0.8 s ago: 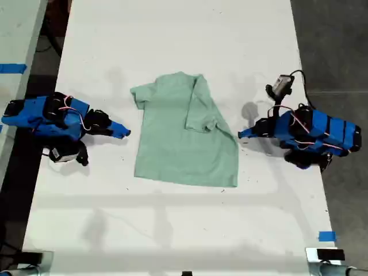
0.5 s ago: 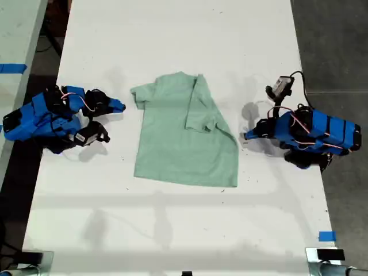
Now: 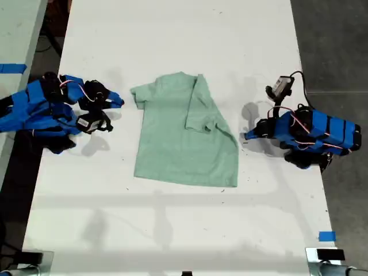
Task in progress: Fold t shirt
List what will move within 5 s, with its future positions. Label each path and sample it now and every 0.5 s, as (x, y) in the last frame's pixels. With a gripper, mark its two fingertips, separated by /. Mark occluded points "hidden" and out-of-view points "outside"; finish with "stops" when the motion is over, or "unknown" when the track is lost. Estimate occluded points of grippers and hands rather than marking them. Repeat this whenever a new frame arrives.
robot's left gripper: (122, 107)/(123, 106) (122, 88)/(129, 85) (136, 87)/(142, 85) (136, 101)/(144, 100) (136, 99)/(136, 99) (172, 99)/(173, 99) (173, 114)/(181, 118) (172, 100)/(180, 102) (125, 83)/(125, 83) (126, 102)/(126, 102) (121, 99)/(121, 99)

